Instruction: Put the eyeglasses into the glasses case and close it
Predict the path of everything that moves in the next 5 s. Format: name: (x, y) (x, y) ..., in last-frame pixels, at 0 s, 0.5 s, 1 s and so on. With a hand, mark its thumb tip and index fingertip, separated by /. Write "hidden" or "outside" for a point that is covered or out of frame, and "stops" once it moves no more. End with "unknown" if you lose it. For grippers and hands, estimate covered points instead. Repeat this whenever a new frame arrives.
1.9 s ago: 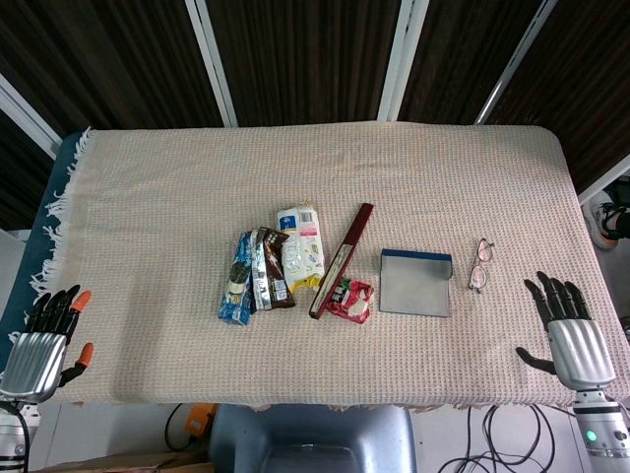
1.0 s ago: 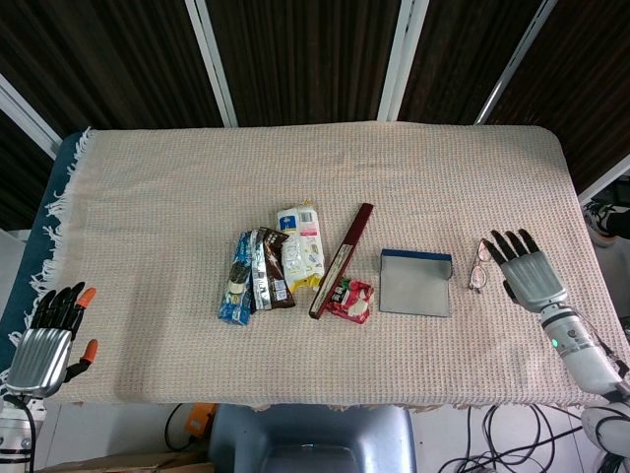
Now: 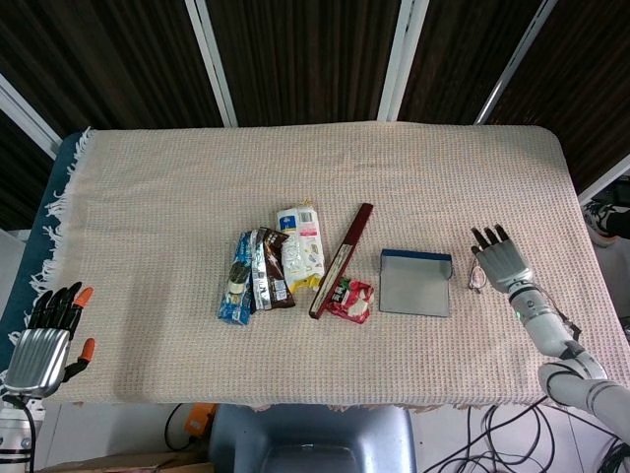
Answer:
thin-framed eyeglasses: (482, 266) (493, 274) (497, 277) (497, 277) (498, 279) (496, 279) (493, 280) (454, 283) (415, 273) (408, 271) (408, 271)
right robot hand: (480, 264)/(474, 249) (499, 269)/(495, 257) (505, 270)/(501, 259) (499, 270)/(496, 258) (497, 273)/(493, 261) (495, 273)/(491, 262) (492, 273)/(487, 262) (456, 277)/(453, 264) (419, 270)/(416, 256) (411, 267)/(409, 254) (414, 267)/(412, 253)

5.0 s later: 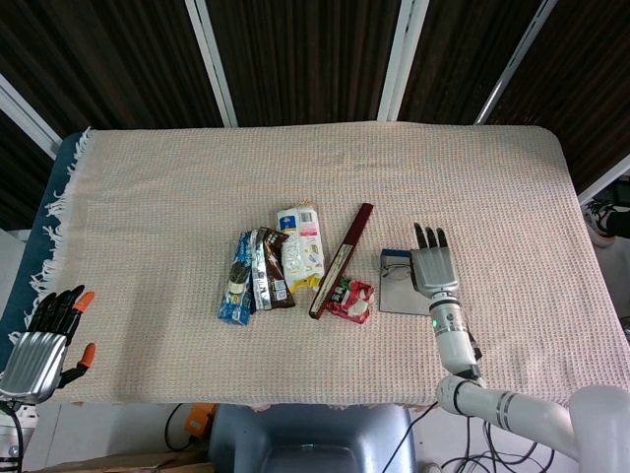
thin-framed eyeglasses: (408, 271) (408, 270) (408, 269) (408, 268) (408, 268) (407, 263) (407, 259) (406, 261) (405, 269) (403, 293) (403, 292)
blue folding glasses case: (415, 283) (415, 283) (415, 283) (415, 283) (415, 283) (414, 276) (413, 267) (412, 265) (411, 271) (408, 297) (408, 292)
right robot hand: (414, 267)/(412, 253) (415, 266)/(412, 248) (422, 291)/(413, 259) (424, 315)/(412, 279) (424, 321)/(412, 287) (423, 309)/(414, 282) (422, 294)/(416, 272) (421, 287)/(416, 268) (419, 292)/(413, 273) (418, 318)/(413, 299) (423, 303)/(420, 280)

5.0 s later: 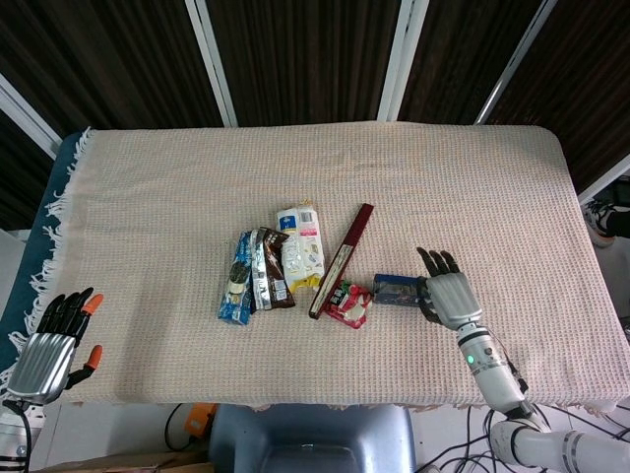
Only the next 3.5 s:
blue folding glasses case: (408, 292) (411, 285) (414, 277) (416, 274) stops
right robot hand: (423, 303)/(420, 280) (423, 286)/(422, 264) (429, 277)/(427, 251) (445, 272)/(435, 237) (447, 278)/(433, 237) (428, 291)/(422, 252) (426, 289)/(421, 254) (450, 307)/(447, 250)

